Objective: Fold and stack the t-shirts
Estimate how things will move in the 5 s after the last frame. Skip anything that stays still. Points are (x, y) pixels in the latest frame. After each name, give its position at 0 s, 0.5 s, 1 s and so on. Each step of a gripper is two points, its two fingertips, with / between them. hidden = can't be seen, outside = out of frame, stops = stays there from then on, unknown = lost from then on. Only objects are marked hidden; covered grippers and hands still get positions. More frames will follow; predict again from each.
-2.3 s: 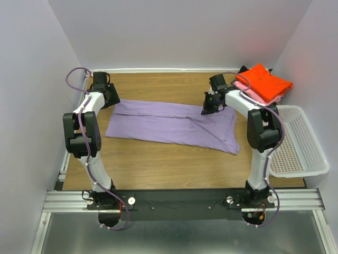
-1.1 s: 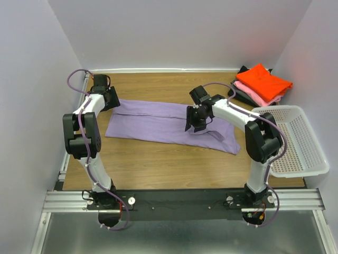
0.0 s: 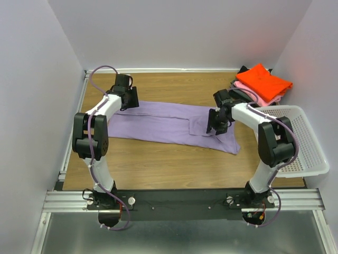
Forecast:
purple t-shirt: (174, 125) (174, 125) (174, 125) (174, 124) (169, 120) (165, 117) (166, 119) (174, 127) (175, 129) (176, 129) (182, 127)
robot's left gripper: (126, 107)/(136, 105) (127, 106)/(136, 105) (136, 93)/(146, 92) (142, 113)/(150, 112) (137, 120)/(146, 118) (135, 127)/(144, 125) (146, 134)/(154, 133) (161, 145)/(169, 145) (157, 131)/(166, 132) (161, 142)/(170, 143) (171, 145)/(180, 147)
robot's right gripper: (207, 132)/(215, 134) (202, 133)/(210, 135) (210, 129)/(218, 131) (211, 125)/(219, 128) (205, 108)/(212, 110) (194, 90)/(202, 93) (188, 84)/(196, 88) (187, 82)/(196, 87) (191, 87)/(202, 91) (192, 94)/(202, 97) (190, 89)/(200, 93)

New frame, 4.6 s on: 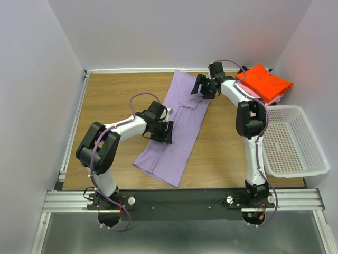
purple t-shirt: (176, 129) (183, 127) (184, 125) (184, 125) (184, 125) (184, 125) (184, 125) (184, 125) (184, 125) (184, 123) (184, 116)
robot's left gripper: (163, 142)/(172, 144) (171, 145)/(180, 147) (167, 137)/(176, 139) (153, 149)/(163, 151) (149, 164)/(157, 166) (150, 169)/(157, 170) (150, 170)/(158, 171) (152, 171)/(159, 172) (156, 174)/(157, 174) (161, 167)/(161, 167) (166, 147)/(166, 147)
robot's right gripper: (191, 94)/(202, 98) (189, 88)/(200, 92) (190, 85)/(201, 88) (204, 111)/(216, 114) (204, 161)/(215, 163) (202, 173)/(211, 175) (204, 178)/(204, 178) (203, 179)/(204, 179) (203, 179)/(203, 179) (205, 173)/(205, 173) (205, 147)/(205, 147)

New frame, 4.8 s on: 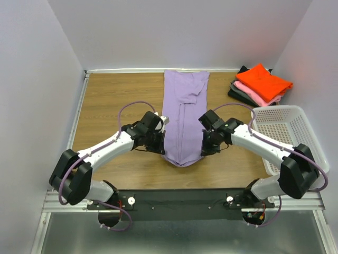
purple t-shirt: (184, 118) (184, 112) (185, 108) (185, 106) stops
robot's left gripper: (164, 153)/(164, 153) (166, 138)/(166, 138) (164, 119)/(164, 119) (163, 110)/(163, 110) (163, 108)/(164, 108) (154, 104)/(166, 105) (167, 121)/(177, 122) (169, 127)/(179, 128) stops
robot's right gripper: (203, 154)/(203, 154) (206, 136)/(206, 136) (207, 119)/(207, 119) (206, 109)/(206, 109) (206, 108)/(207, 108) (191, 97)/(203, 99) (179, 109)/(190, 111) (181, 114)/(191, 115) (189, 95)/(199, 97) (190, 98)/(200, 101) (178, 113)/(188, 114)

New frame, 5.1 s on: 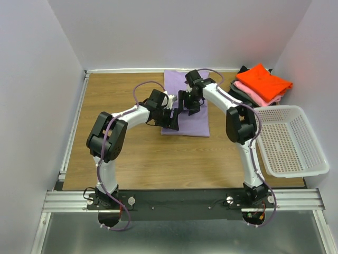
robot's left gripper: (169, 127)/(178, 129) (169, 127)/(178, 130) (168, 112)/(178, 115) (153, 122)/(165, 123) (152, 125)/(163, 127) (152, 125)/(163, 128) (155, 129)/(164, 132) (156, 132)/(164, 133) (161, 132)/(167, 134) (164, 135)/(165, 135) (164, 137)/(164, 137)
robot's right gripper: (178, 114)/(188, 115) (178, 102)/(188, 103) (190, 95)/(202, 96) (204, 127)/(215, 127) (203, 133)/(212, 134) (205, 136)/(211, 137) (206, 134)/(208, 134) (206, 134)/(208, 134) (206, 134)/(207, 134) (207, 134)/(207, 134) (209, 135)/(209, 135)

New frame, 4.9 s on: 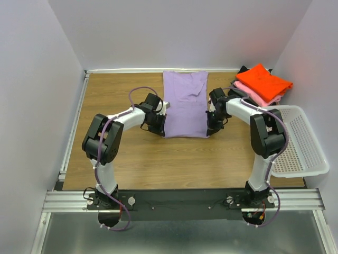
purple t-shirt: (185, 105) (188, 110) (189, 118) (190, 120) (190, 120) (191, 118) (192, 117) stops
robot's left gripper: (164, 136)/(164, 136) (163, 135)/(163, 135) (164, 140)/(164, 140) (166, 135)/(166, 135) (165, 122)/(165, 122) (167, 112)/(167, 112) (161, 94)/(170, 92) (157, 98)/(166, 96) (163, 98)/(172, 97) (165, 101)/(174, 100) (167, 100)/(174, 99)
robot's right gripper: (208, 135)/(208, 135) (210, 136)/(210, 136) (214, 139)/(214, 139) (216, 131)/(216, 131) (214, 118)/(214, 118) (216, 108)/(216, 108) (213, 93)/(221, 97) (210, 97)/(222, 102) (211, 100)/(221, 104) (211, 101)/(217, 104) (212, 101)/(216, 102)

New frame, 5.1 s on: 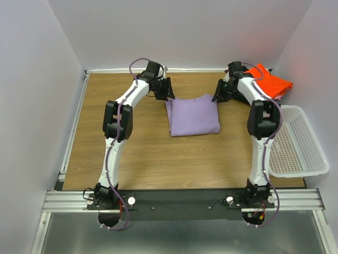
purple t-shirt: (193, 116) (193, 116) (192, 116) (191, 114) (190, 112) (187, 112) (186, 112) (187, 112) (188, 112) (190, 112) (191, 112)
robot's left gripper: (168, 100)/(174, 98) (172, 102)/(176, 101) (175, 102)/(175, 102) (172, 98)/(172, 98) (168, 98)/(168, 98) (165, 98)/(165, 98) (153, 103)/(163, 99) (159, 106)/(169, 104) (162, 114)/(169, 112) (168, 113)/(172, 112) (171, 112)/(177, 111)
robot's right gripper: (212, 101)/(216, 102) (213, 102)/(215, 102) (213, 102)/(213, 102) (210, 96)/(210, 96) (205, 89)/(205, 89) (199, 90)/(199, 90) (194, 93)/(203, 96) (204, 97)/(215, 101) (201, 100)/(211, 104) (195, 103)/(202, 106) (197, 108)/(197, 108)

